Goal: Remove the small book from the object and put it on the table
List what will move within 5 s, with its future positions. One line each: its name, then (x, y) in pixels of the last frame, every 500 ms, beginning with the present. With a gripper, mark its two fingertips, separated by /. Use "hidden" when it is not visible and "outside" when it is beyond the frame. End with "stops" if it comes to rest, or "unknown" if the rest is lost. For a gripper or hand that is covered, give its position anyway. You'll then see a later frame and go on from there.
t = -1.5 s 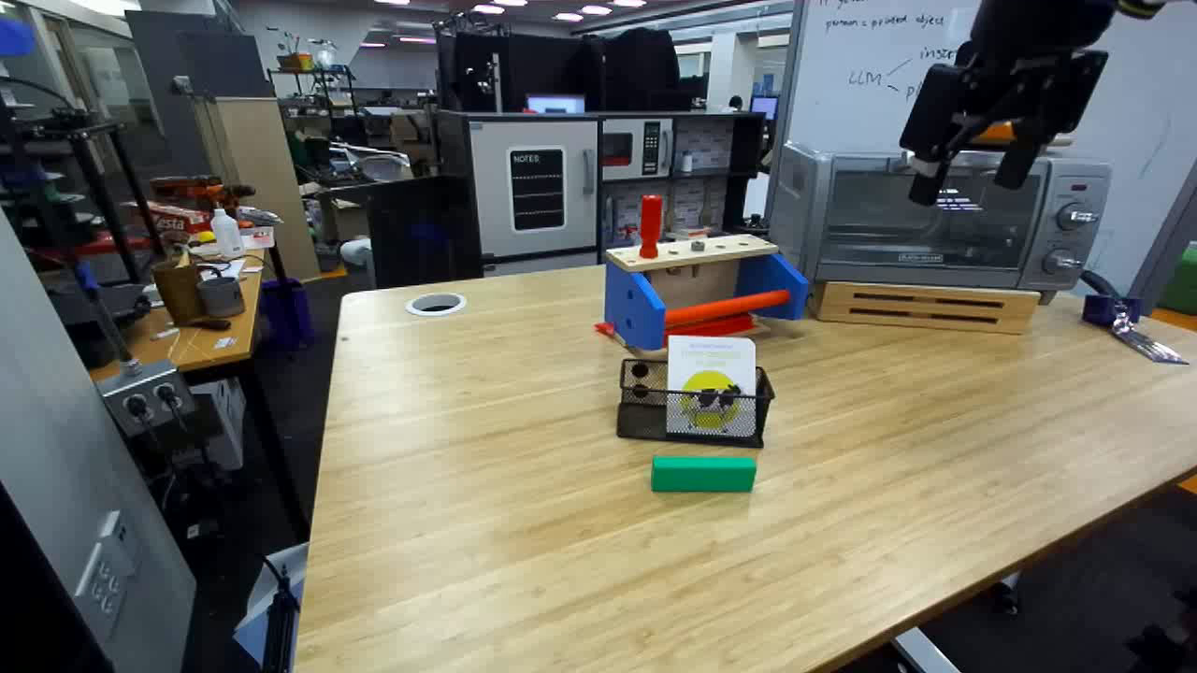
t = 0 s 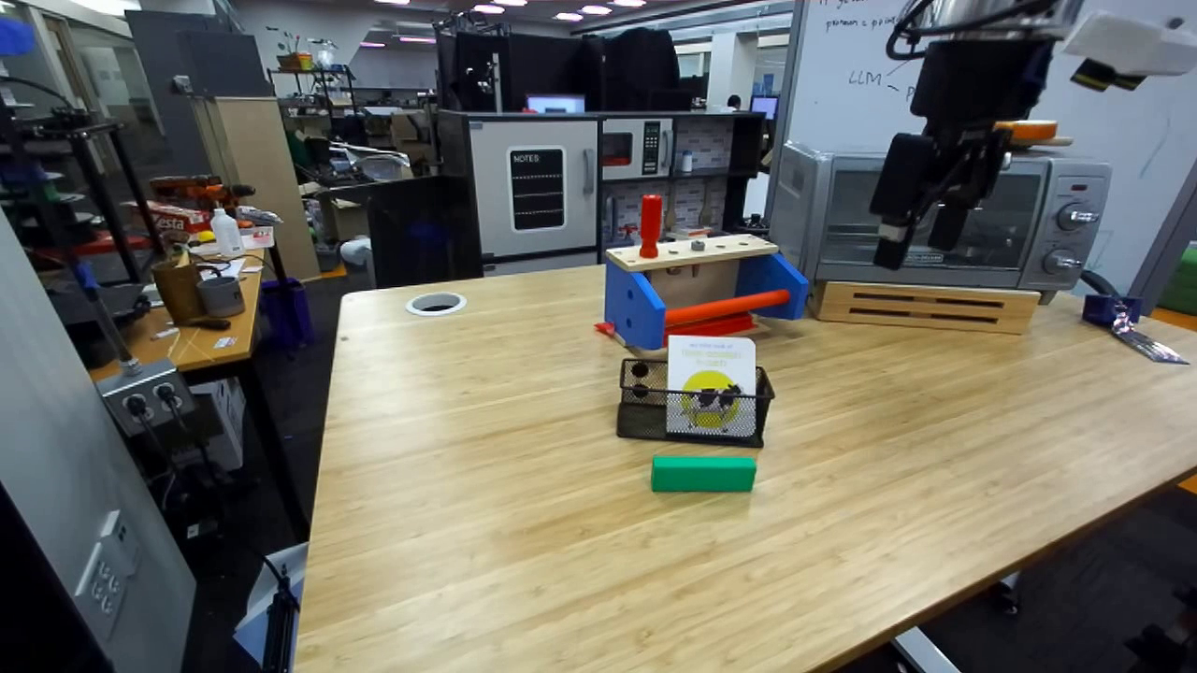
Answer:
gripper: (935, 247)/(888, 264) (909, 261)/(868, 281) (902, 256)/(861, 278) (893, 263)/(860, 279) (868, 251)/(862, 262) (831, 255)/(825, 276) (766, 265)/(760, 293) (761, 278)/(757, 306) (762, 303)/(762, 334) (761, 320)/(764, 352) (742, 318)/(743, 348)

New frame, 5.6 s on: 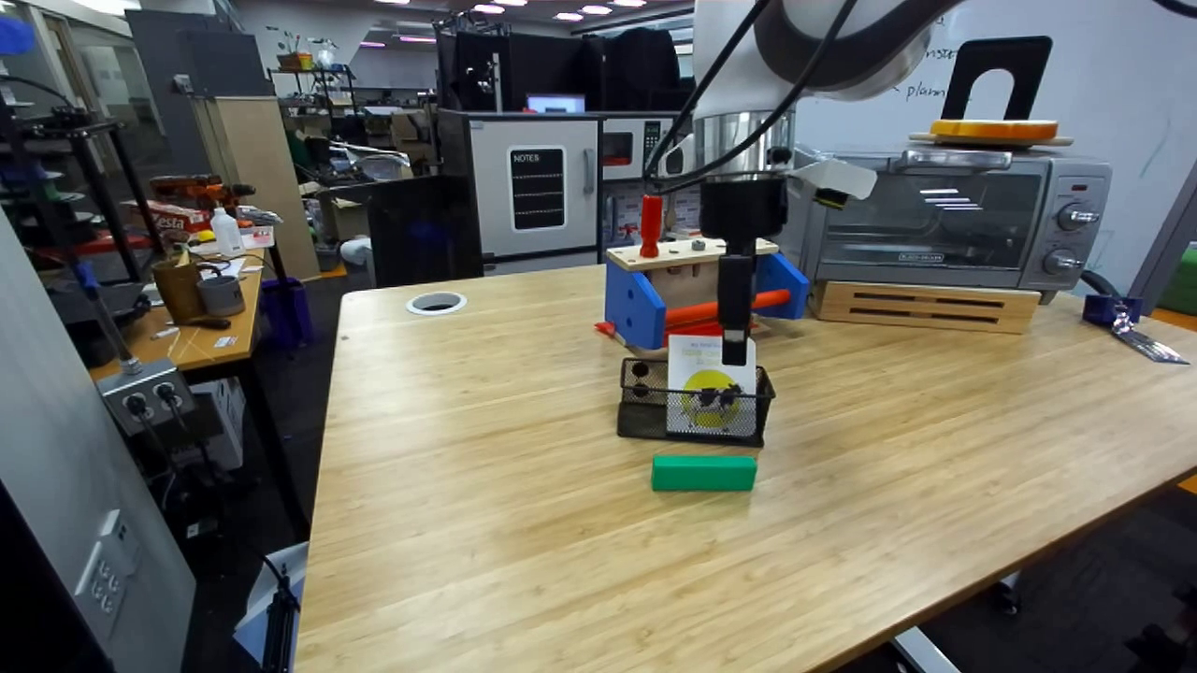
small white book with cow cover: (711, 385) (711, 385) (711, 385) (711, 385) (711, 385) (710, 385) (707, 386) (705, 378) (703, 370) (689, 305) (715, 230)
gripper: (737, 336)/(734, 363) (741, 334)/(735, 357) (742, 341)/(735, 364) (744, 355)/(734, 379) (743, 364)/(736, 379) (746, 362)/(739, 377) (744, 363)/(741, 370) (745, 359)/(744, 362) (744, 356)/(742, 360) (724, 296)/(722, 299) (756, 207)/(754, 211)

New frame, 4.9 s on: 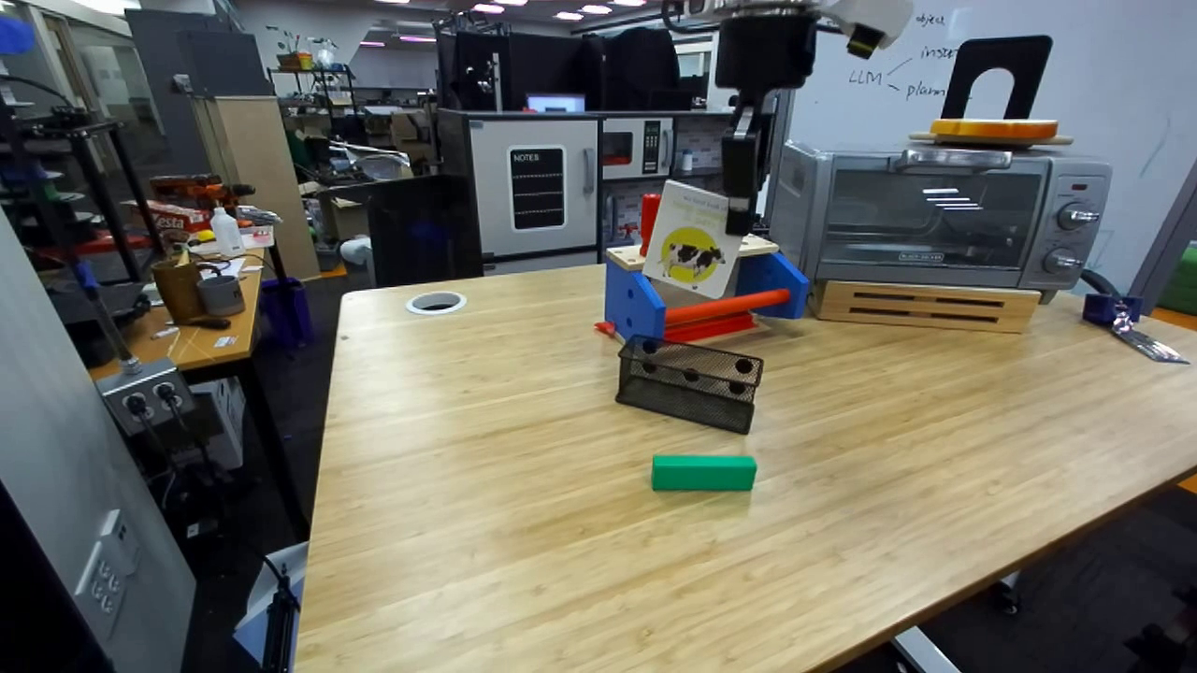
small white book with cow cover: (692, 239) (773, 209) (814, 252) (826, 282) (844, 336) (849, 380) (857, 372) (839, 388) (834, 398) stops
gripper: (739, 229)/(737, 232) (822, 199)/(817, 203) (855, 245)/(848, 249) (861, 272)/(851, 275) (879, 334)/(865, 337) (877, 370)/(862, 371) (886, 361)/(871, 362) (868, 380)/(853, 381) (858, 389)/(844, 390) stops

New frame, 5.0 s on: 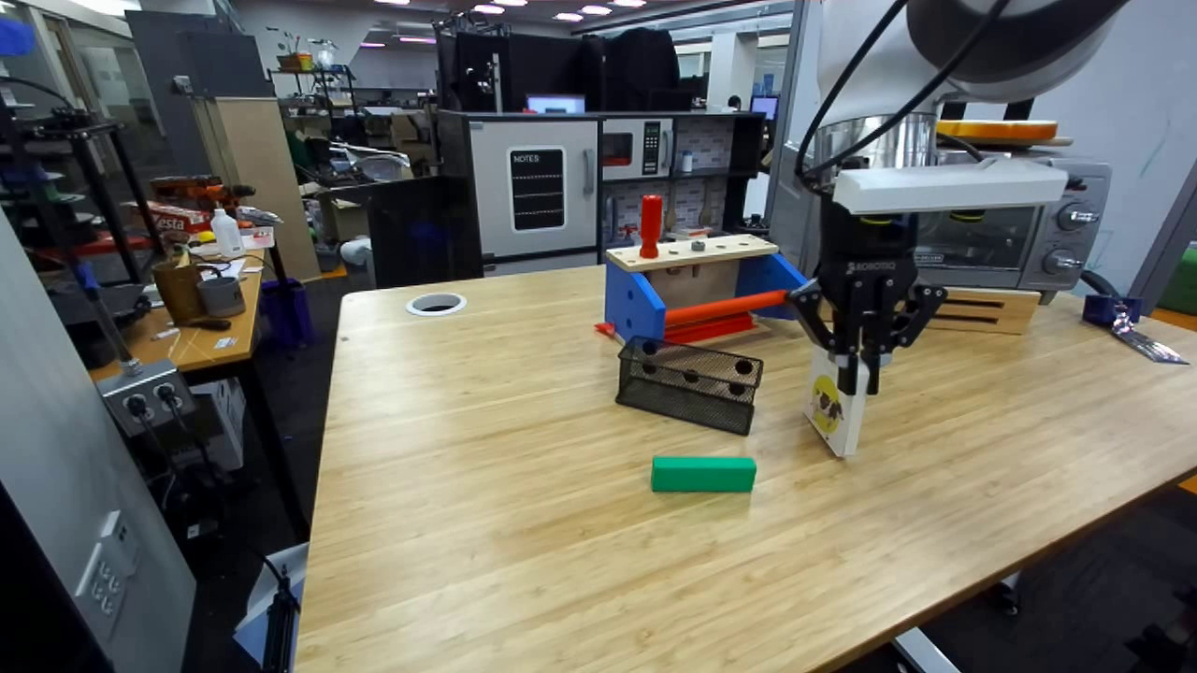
small white book with cow cover: (838, 400) (838, 400) (832, 396) (824, 395) (823, 394) (824, 392) (816, 387) stops
gripper: (862, 390)/(848, 391) (862, 390)/(848, 391) (856, 390)/(842, 391) (845, 392)/(831, 392) (845, 392)/(831, 392) (837, 417)/(797, 417) (849, 403)/(769, 401) (845, 394)/(766, 390) (837, 360)/(760, 356) (850, 304)/(770, 297) (863, 247)/(782, 234)

